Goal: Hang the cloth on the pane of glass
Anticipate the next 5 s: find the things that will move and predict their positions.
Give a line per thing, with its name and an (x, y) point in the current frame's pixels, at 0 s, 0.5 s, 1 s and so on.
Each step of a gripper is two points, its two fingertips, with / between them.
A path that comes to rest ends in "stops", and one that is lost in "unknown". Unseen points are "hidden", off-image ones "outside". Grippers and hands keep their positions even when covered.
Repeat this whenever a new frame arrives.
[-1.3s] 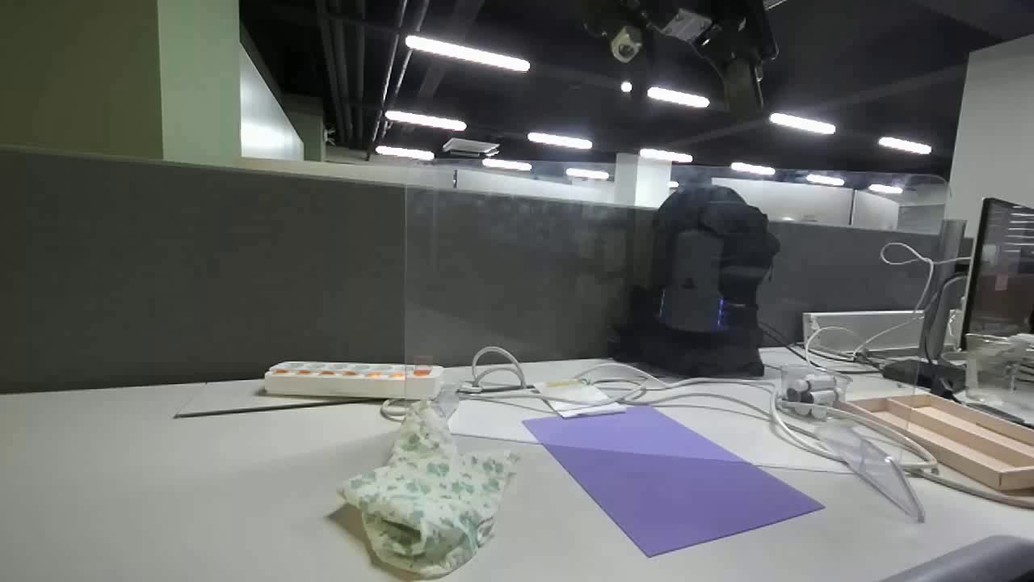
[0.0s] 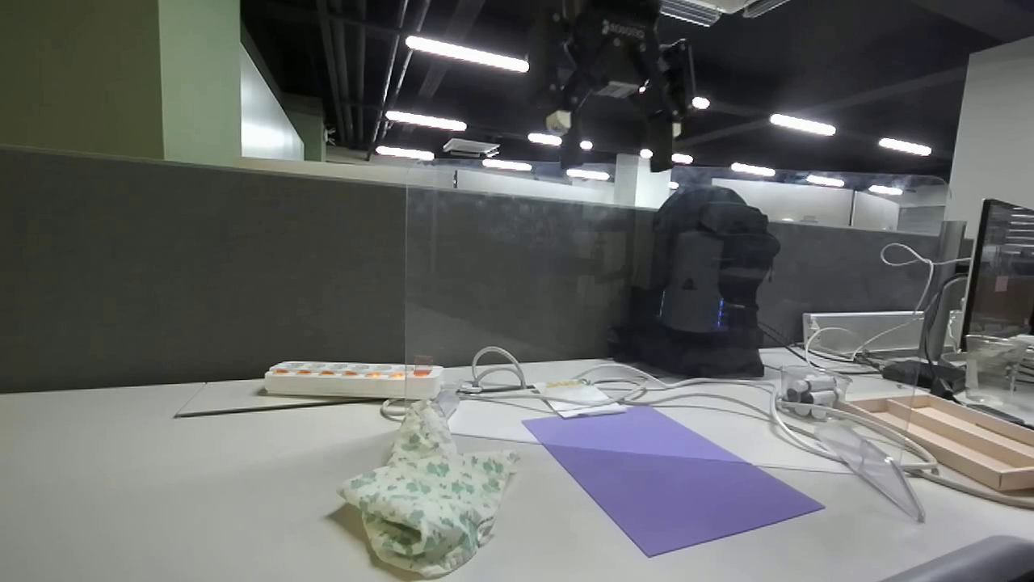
green floral cloth: (428, 498) (428, 498) (428, 498) (428, 498) (428, 498) (428, 498) (428, 495) (423, 464) (418, 433) (425, 373) (446, 290)
black two-finger gripper: (572, 165)/(661, 171) (499, 271)/(583, 260) (491, 310)/(577, 301) (465, 382)/(551, 370) (436, 450)/(522, 435) (394, 491)/(480, 473) (397, 513)/(458, 496) (410, 448)/(450, 436) (422, 382)/(443, 376) (437, 289)/(445, 288) (452, 185)/(460, 185)

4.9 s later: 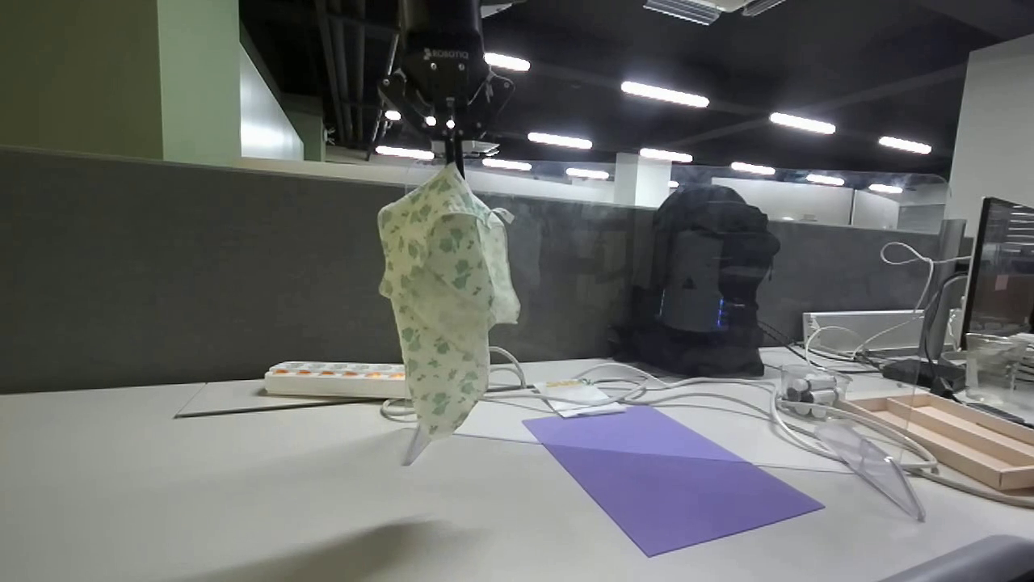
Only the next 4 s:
green floral cloth: (446, 286) (455, 266) (481, 180) (501, 139) (515, 142) (507, 136) (503, 167) (502, 207) (501, 247)
black two-finger gripper: (452, 181)/(460, 181) (465, 166)/(473, 166) (495, 85)/(502, 85) (515, 51)/(522, 51) (525, 65)/(533, 65) (511, 57)/(518, 57) (511, 72)/(526, 72) (516, 94)/(542, 93) (520, 116)/(557, 115)

